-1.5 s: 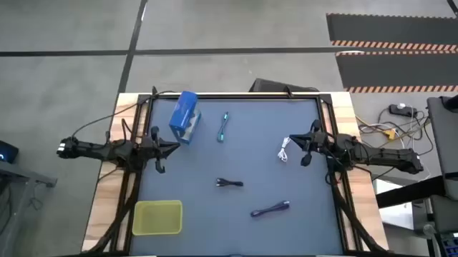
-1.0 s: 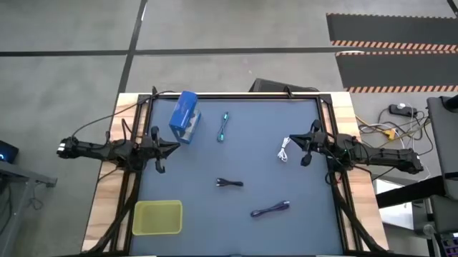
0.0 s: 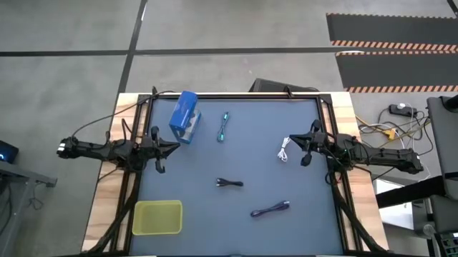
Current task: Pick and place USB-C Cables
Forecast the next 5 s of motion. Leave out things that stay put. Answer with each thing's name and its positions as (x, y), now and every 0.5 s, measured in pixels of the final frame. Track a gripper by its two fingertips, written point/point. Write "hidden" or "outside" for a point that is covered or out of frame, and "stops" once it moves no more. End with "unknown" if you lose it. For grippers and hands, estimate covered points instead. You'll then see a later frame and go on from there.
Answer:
robot's left gripper: (180, 145)/(180, 145) (180, 145)/(180, 145) (180, 145)/(180, 145) (180, 145)/(180, 145) (175, 138)/(175, 138) (176, 140)/(176, 140) (199, 139)/(199, 139) (223, 160)/(223, 160) (220, 182)/(220, 182) (225, 189)/(225, 189) (228, 184)/(229, 191)
robot's right gripper: (289, 138)/(289, 138) (289, 138)/(289, 138) (289, 138)/(289, 138) (289, 138)/(289, 138) (290, 136)/(290, 136) (290, 136)/(290, 136) (290, 136)/(290, 136) (292, 132)/(292, 132) stops

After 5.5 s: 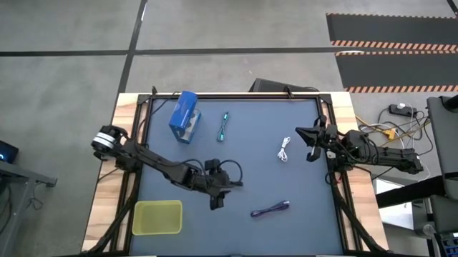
black coiled cable: (229, 183) (229, 183) (229, 182) (229, 182) (230, 181) (225, 182) (218, 184) (198, 192) (178, 199) (163, 207) (155, 215)
robot's left gripper: (229, 179)/(230, 190) (234, 178)/(235, 189) (231, 176)/(233, 187) (232, 177)/(233, 184) (232, 180)/(232, 183) (230, 182)/(230, 183) (223, 183)/(223, 184) (200, 189)/(199, 191) (178, 196)/(178, 197) (164, 205)/(163, 206) (155, 214)/(155, 215)

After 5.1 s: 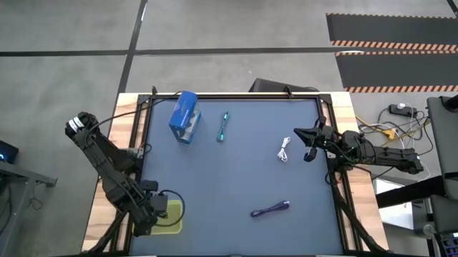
black coiled cable: (153, 217) (155, 220) (156, 223) (157, 221) (157, 219) (157, 217) (157, 216) (159, 215) (161, 213) stops
robot's left gripper: (155, 214)/(154, 215) (155, 219)/(155, 221) (157, 222)/(157, 224) (159, 219)/(159, 221) (158, 217)/(158, 218) (158, 215)/(158, 217) (158, 214)/(158, 215) (159, 213)/(159, 214) (164, 212)/(164, 213) (163, 210)/(163, 213) (163, 214)/(163, 220)

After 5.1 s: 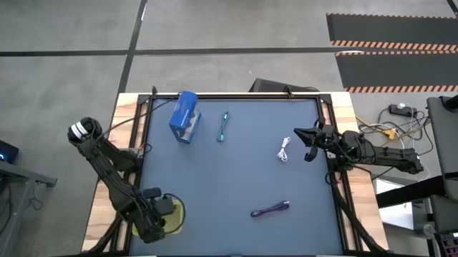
robot's left gripper: (165, 217)/(166, 223) (190, 196)/(192, 202) (198, 170)/(201, 175) (201, 155)/(203, 160) (201, 140)/(205, 145) stops
robot's right gripper: (292, 131)/(292, 131) (292, 132)/(292, 132) (291, 136)/(291, 136) (290, 137)/(290, 137) (287, 136)/(287, 136) (282, 137)/(282, 137) (291, 145)/(291, 145) (293, 150)/(293, 150) (286, 149)/(288, 148) (279, 149)/(288, 147) (278, 152)/(283, 150)

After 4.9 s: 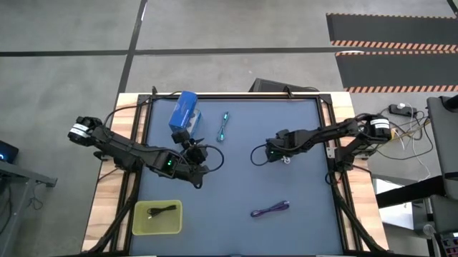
white coiled cable: (286, 152) (288, 151) (268, 147) (257, 153) (247, 160) (242, 166) (241, 166) (240, 167) (240, 168) (239, 170) (238, 176)
robot's left gripper: (204, 139)/(206, 144) (204, 139)/(207, 144) (215, 148)/(217, 154) (228, 156)/(229, 163) (230, 163)/(231, 169) (230, 161)/(232, 173) (237, 162)/(238, 174) (244, 165)/(245, 175) (244, 169)/(244, 170) (244, 170)/(244, 170) (245, 176)/(245, 176)
robot's right gripper: (278, 152)/(284, 150) (280, 151)/(281, 150) (266, 150)/(267, 150) (251, 149)/(251, 148) (244, 165)/(244, 164) (239, 170)/(239, 169) (237, 171)/(237, 170) (237, 171)/(237, 170) (237, 171)/(237, 170) (237, 175)/(237, 165) (251, 171)/(250, 160)

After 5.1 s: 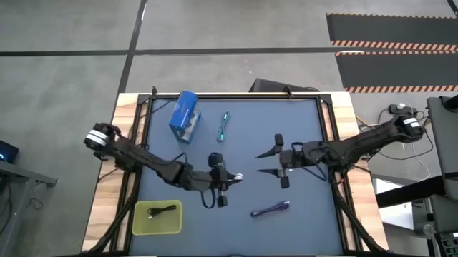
robot's left gripper: (240, 178)/(240, 178) (212, 189)/(212, 189) (181, 204)/(181, 204) (173, 209)/(173, 209) (169, 213)/(169, 213) (169, 219)/(169, 219) (167, 222)/(167, 223) stops

